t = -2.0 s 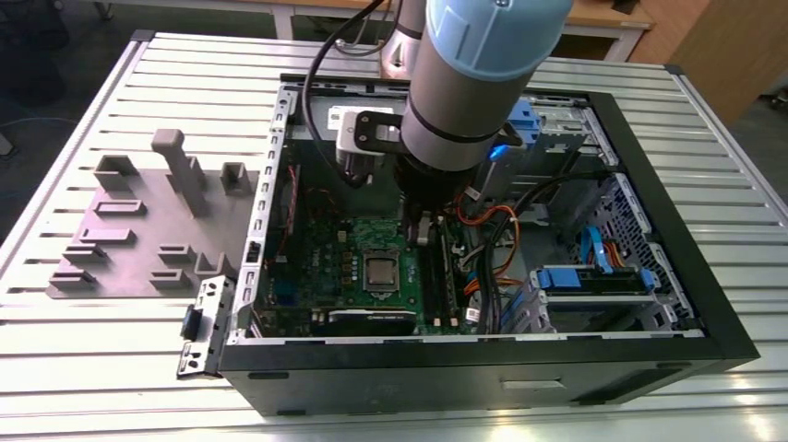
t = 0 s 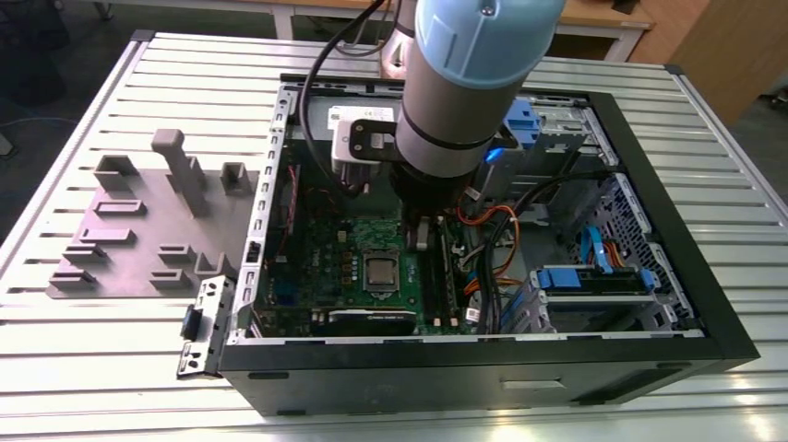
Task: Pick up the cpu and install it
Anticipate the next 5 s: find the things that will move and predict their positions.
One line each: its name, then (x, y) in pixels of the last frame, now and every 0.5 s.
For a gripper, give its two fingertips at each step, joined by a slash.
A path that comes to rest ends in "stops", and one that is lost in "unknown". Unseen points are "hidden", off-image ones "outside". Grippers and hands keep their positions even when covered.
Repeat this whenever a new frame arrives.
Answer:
gripper: (413, 234)/(413, 235) (414, 237)/(414, 238) (414, 243)/(414, 243) (413, 248)/(413, 249) (413, 249)/(413, 250) (414, 250)/(414, 250) (414, 252)/(414, 253) (413, 254)/(413, 255) (413, 256)/(413, 256) stops

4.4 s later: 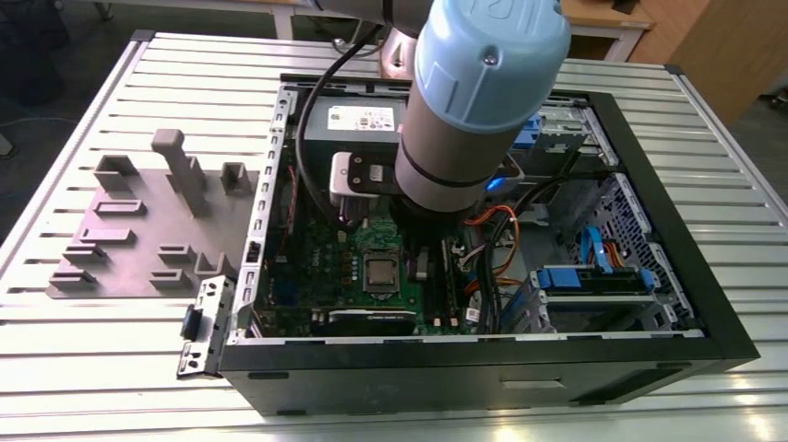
gripper: (413, 258)/(413, 259) (414, 261)/(414, 261) (414, 264)/(414, 264) (414, 267)/(414, 267) (414, 269)/(414, 269) (414, 270)/(414, 271) (413, 272)/(413, 272) (413, 274)/(413, 274) (413, 277)/(413, 278) stops

